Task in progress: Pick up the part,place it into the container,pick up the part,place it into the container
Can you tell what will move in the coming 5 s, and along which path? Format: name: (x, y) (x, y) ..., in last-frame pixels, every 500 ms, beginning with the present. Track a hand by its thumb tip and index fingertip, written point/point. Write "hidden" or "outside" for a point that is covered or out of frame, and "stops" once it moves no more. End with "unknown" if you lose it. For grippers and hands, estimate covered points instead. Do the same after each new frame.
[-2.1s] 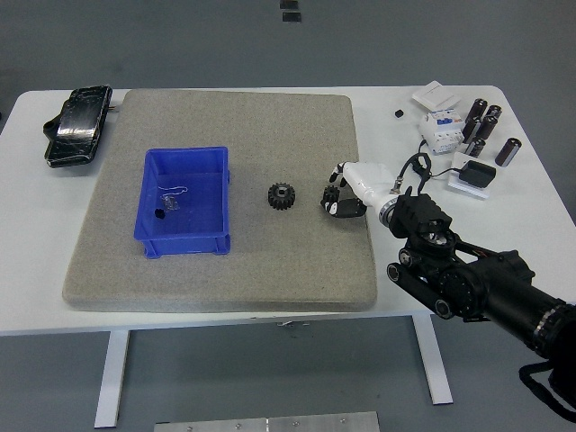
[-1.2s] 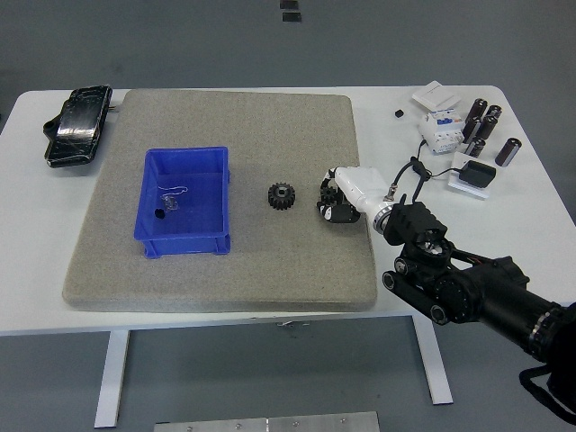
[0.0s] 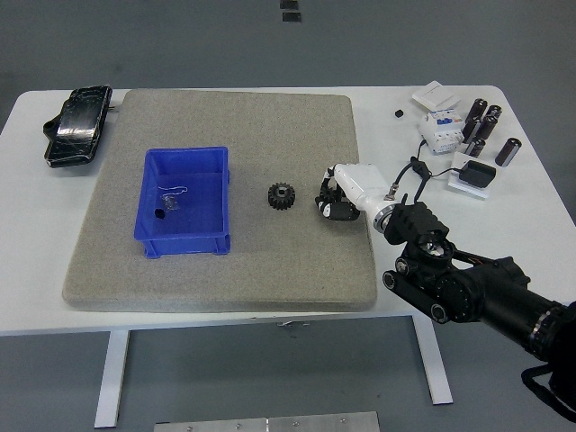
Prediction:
small black gear: (328, 194) (257, 195) (220, 212) (209, 222) (215, 228) stops
white and black robot hand: (318, 199)/(323, 187) (248, 198)/(254, 185) (212, 216)/(215, 200) (205, 225)/(208, 196) (238, 190)/(240, 166) (280, 204)/(293, 166) (275, 208)/(286, 162) (277, 220)/(287, 171) (279, 220)/(289, 176) (278, 220)/(288, 182) (279, 215)/(289, 185)

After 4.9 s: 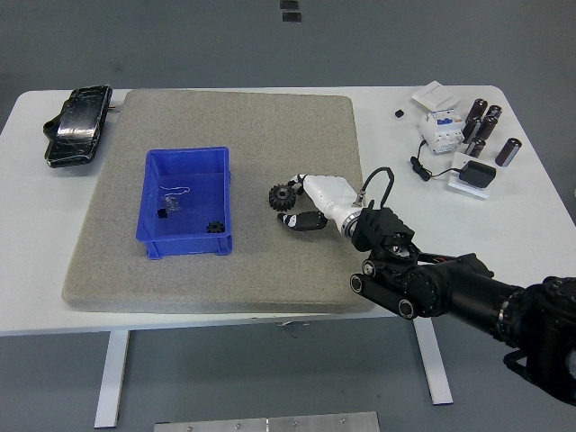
large black gear: (283, 198) (282, 201) (282, 202) (280, 203) (264, 196) (234, 181) (198, 217) (183, 236) (165, 234) stops
white and black robot hand: (279, 215)/(289, 185) (281, 215)/(289, 188) (281, 215)/(290, 189) (278, 213)/(290, 191) (263, 208)/(275, 185) (234, 194)/(246, 169) (200, 230)/(209, 203) (202, 236)/(204, 188) (200, 188)/(208, 139) (285, 128)/(301, 91) (404, 109)/(415, 89)

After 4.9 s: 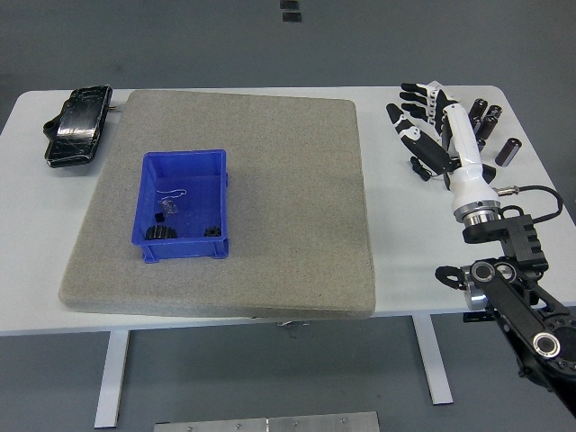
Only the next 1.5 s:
white and black robot hand: (390, 106)/(402, 86) (459, 122)/(465, 99) (484, 116)/(489, 103) (468, 118)/(473, 107)

